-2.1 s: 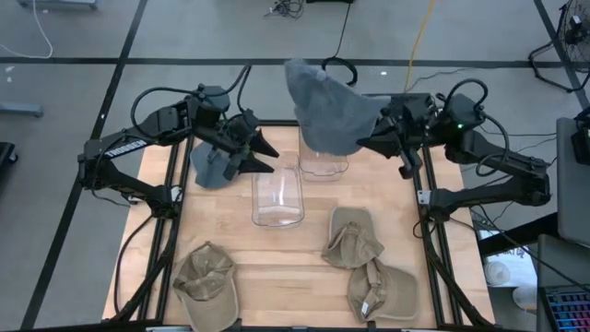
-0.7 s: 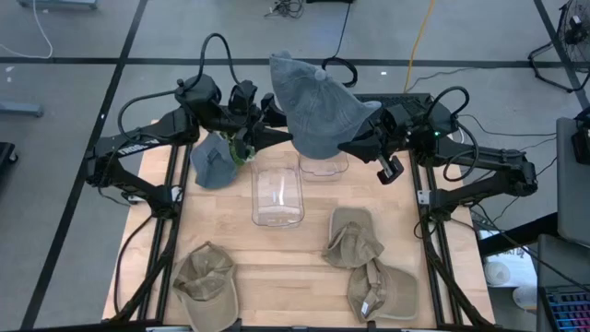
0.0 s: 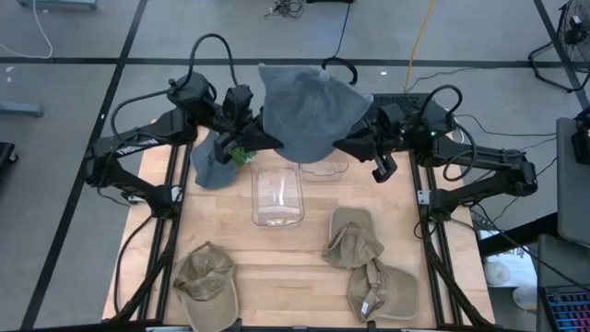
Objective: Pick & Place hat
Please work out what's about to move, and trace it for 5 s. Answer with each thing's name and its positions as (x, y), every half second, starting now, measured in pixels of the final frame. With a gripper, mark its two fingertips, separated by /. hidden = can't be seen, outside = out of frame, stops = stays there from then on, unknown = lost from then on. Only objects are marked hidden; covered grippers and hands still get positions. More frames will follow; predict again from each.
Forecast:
blue-grey cap: (311, 111) (311, 118) (305, 137) (305, 152) (304, 153) (303, 153) (303, 153) (303, 152) (320, 159) (334, 162) (333, 154)
robot's left gripper: (285, 145)/(284, 146) (281, 151)/(281, 152) (276, 164)/(276, 164) (272, 173)/(272, 173) (272, 173)/(272, 173) (273, 173)/(273, 174) (273, 172)/(273, 173) (273, 171)/(273, 172) (272, 166)/(269, 175) stops
robot's right gripper: (333, 140)/(332, 139) (336, 149)/(330, 137) (341, 152)/(333, 132) (357, 150)/(350, 128) (350, 150)/(343, 129) (334, 150)/(327, 130) (331, 144)/(328, 139) (330, 145)/(330, 145) (343, 142)/(342, 141) (344, 151)/(344, 150) (338, 139)/(337, 139)

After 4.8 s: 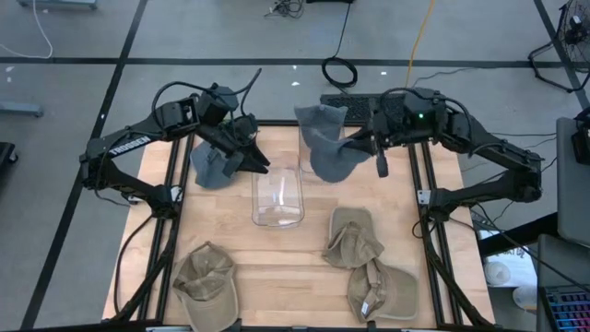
blue-grey cap: (336, 158) (329, 149) (324, 132) (322, 135) (321, 140) stops
robot's left gripper: (268, 165)/(267, 172) (268, 165)/(267, 172) (269, 164)/(268, 171) (269, 164)/(268, 171) (269, 164)/(268, 171) (269, 164)/(268, 171) (269, 163)/(268, 170) (269, 162)/(268, 170) (259, 164)/(258, 172) (230, 128)/(237, 135) (211, 119)/(221, 120)
robot's right gripper: (342, 143)/(342, 143) (330, 129)/(330, 128) (325, 114)/(325, 114) (316, 115)/(317, 114) (315, 122)/(316, 122) (318, 124)/(319, 118) (319, 126)/(324, 107) (322, 134)/(328, 114) (318, 155)/(322, 135) stops

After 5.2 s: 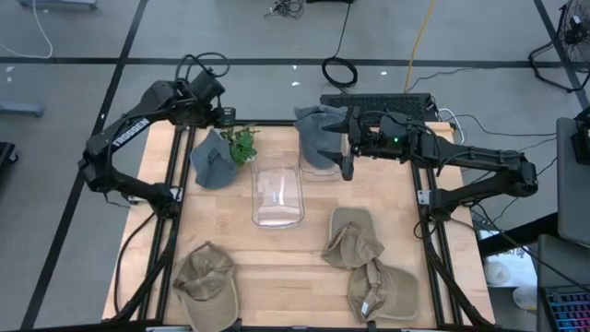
blue-grey cap: (214, 161) (214, 161) (214, 161) (214, 161) (214, 161) (215, 161) (216, 165) (217, 161) (220, 160) (228, 156) (238, 137)
robot's left gripper: (209, 122)/(221, 122) (206, 128)/(220, 128) (210, 141)/(227, 136) (207, 142)/(222, 134) (211, 140)/(218, 136) (219, 139)/(220, 139) (218, 141)/(218, 141) (213, 136)/(213, 136) (215, 142)/(216, 142) (223, 137)/(223, 137) (229, 118)/(229, 118)
robot's right gripper: (317, 150)/(322, 129) (320, 142)/(326, 122) (321, 145)/(326, 123) (324, 142)/(329, 121) (325, 139)/(330, 119) (325, 139)/(330, 118) (325, 139)/(330, 118) (325, 139)/(330, 118) (326, 138)/(331, 117) (326, 136)/(332, 115) (319, 134)/(322, 112)

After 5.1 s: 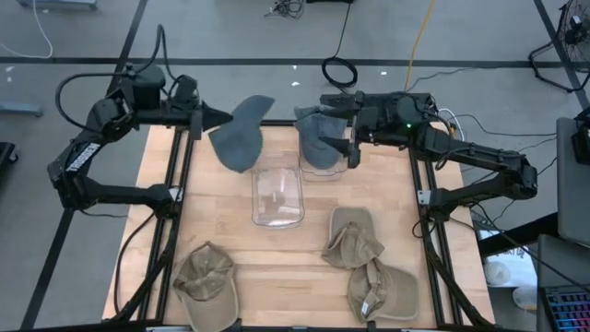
blue-grey cap: (240, 135) (267, 139) (279, 144) (283, 147) (298, 144) (310, 140) (329, 162) (319, 185) (307, 199) (305, 207) (305, 207)
robot's left gripper: (233, 118)/(233, 118) (254, 119)/(254, 120) (260, 130)/(259, 130) (260, 128)/(260, 129) (268, 121)/(268, 121) (271, 120)/(268, 124) (267, 110)/(256, 121) (271, 133)/(259, 147) (275, 153)/(266, 165) (279, 178)/(270, 190) (286, 188)/(282, 194)
robot's right gripper: (319, 136)/(322, 114) (326, 130)/(326, 105) (328, 136)/(325, 111) (330, 145)/(322, 122) (326, 148)/(318, 130) (328, 143)/(328, 143) (349, 162)/(349, 161) (334, 179)/(334, 179) (318, 191)/(318, 191) (315, 197)/(315, 197) (314, 198)/(314, 198)

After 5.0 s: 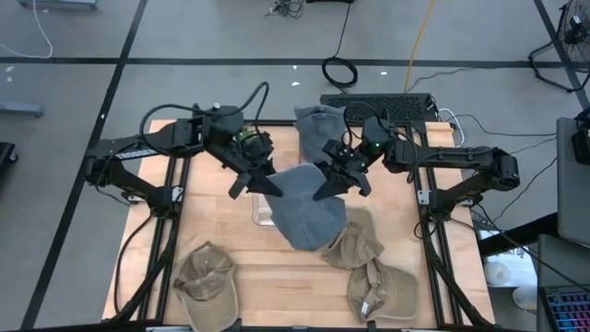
blue-grey cap: (305, 207) (307, 194) (303, 156) (298, 118) (293, 82) (289, 80) (301, 85) (308, 106) (315, 128) (333, 149) (331, 145)
robot's left gripper: (286, 188)/(282, 194) (283, 185)/(283, 185) (279, 155)/(279, 155) (277, 119)/(277, 119) (264, 98)/(264, 99) (261, 96)/(261, 97) (273, 101)/(273, 102) (275, 102)/(275, 103) (266, 114)/(269, 126) (264, 123)/(266, 136) (264, 125)/(265, 137)
robot's right gripper: (314, 198)/(314, 198) (318, 181)/(314, 178) (334, 130)/(329, 119) (343, 111)/(343, 99) (348, 96)/(353, 87) (341, 108)/(343, 98) (340, 117)/(339, 106) (339, 117)/(339, 115) (351, 129)/(350, 127) (354, 136)/(354, 134) (343, 139)/(343, 136)

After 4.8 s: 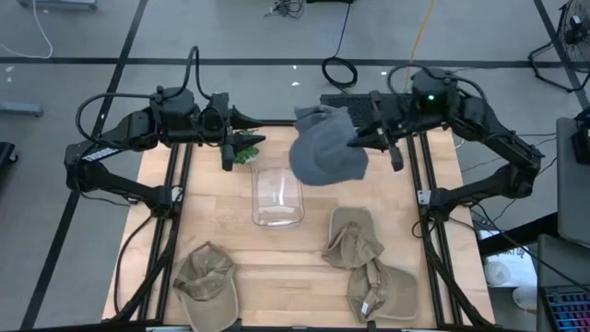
blue-grey cap: (329, 150) (335, 136) (329, 141) (324, 145) (323, 149) stops
robot's right gripper: (348, 143)/(347, 141) (341, 132)/(341, 130) (336, 129)/(335, 127) (330, 135)/(329, 133) (328, 142)/(327, 140) (328, 149)/(325, 140) (327, 137)/(325, 123) (332, 162)/(332, 148) (331, 186)/(333, 170) (343, 224)/(343, 208) (383, 252)/(383, 237)

